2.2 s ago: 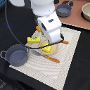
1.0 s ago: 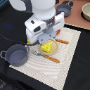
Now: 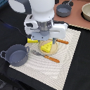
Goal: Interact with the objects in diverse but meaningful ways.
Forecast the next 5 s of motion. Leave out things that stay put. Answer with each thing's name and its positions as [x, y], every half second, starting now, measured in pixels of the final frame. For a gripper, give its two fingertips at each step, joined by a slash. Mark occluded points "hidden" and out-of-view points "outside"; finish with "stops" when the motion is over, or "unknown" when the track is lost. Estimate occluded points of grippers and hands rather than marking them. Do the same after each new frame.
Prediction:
yellow cheese wedge: [47, 47] [47, 47] [47, 47] [47, 47] [46, 47] [46, 48] [46, 48] [50, 42] [49, 31] [42, 27] [33, 30]
gripper: [40, 40]/[53, 41] [40, 39]/[53, 42] [40, 41]/[52, 44] [41, 42]/[53, 47] [43, 44]/[54, 48] [43, 44]/[53, 48] [45, 45]/[51, 47] [49, 41]/[56, 43] [49, 28]/[56, 30] [41, 21]/[49, 24] [32, 26]/[40, 29]

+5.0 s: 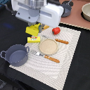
yellow cheese wedge: [33, 30] [25, 37] [16, 46] [16, 56] [18, 57] stops
gripper: [32, 26]/[40, 29] [24, 33]/[31, 37] [15, 42]/[22, 46] [13, 47]/[19, 50] [11, 45]/[25, 51] [20, 37]/[36, 39] [33, 29]/[49, 27] [44, 27]/[58, 24] [50, 27]/[63, 25] [52, 27]/[64, 28] [54, 23]/[66, 25]

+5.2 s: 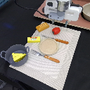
red tomato: [56, 31] [56, 31] [56, 31] [56, 31] [56, 31] [56, 31] [56, 31] [56, 30] [59, 23] [60, 15] [61, 10]
gripper: [55, 22]/[66, 24] [54, 23]/[65, 25] [56, 27]/[63, 21] [60, 28]/[58, 20] [62, 28]/[57, 21] [60, 31]/[56, 23] [59, 33]/[54, 25] [58, 32]/[55, 27] [63, 25]/[60, 21] [65, 15]/[59, 12] [66, 9]/[60, 7]

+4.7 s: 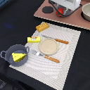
red tomato: [60, 12] [61, 8] [63, 4] [65, 9] [65, 9] [63, 9] [64, 9] hidden [64, 9] [63, 9] [64, 9]
gripper: [65, 12]/[59, 10] [66, 7]/[60, 6] [68, 1]/outside [70, 0]/outside outside [67, 1]/outside [62, 10]/[52, 6] [56, 19]/[46, 13] [49, 25]/[42, 18] [44, 28]/[39, 20] [42, 30]/[38, 23]

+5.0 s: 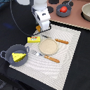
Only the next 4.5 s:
toy bread loaf: [42, 27] [43, 28] [45, 29] [50, 22] [55, 17] [54, 25] [54, 33] [53, 40] [51, 42] [49, 45]
gripper: [42, 30]/[38, 23] [44, 32]/[42, 24] [45, 31]/[44, 27] [50, 25]/[48, 20] [55, 18]/[53, 14] [59, 18]/[57, 14] [57, 28]/[56, 23] [53, 42]/[53, 36] [50, 47]/[50, 41] [51, 49]/[51, 40]

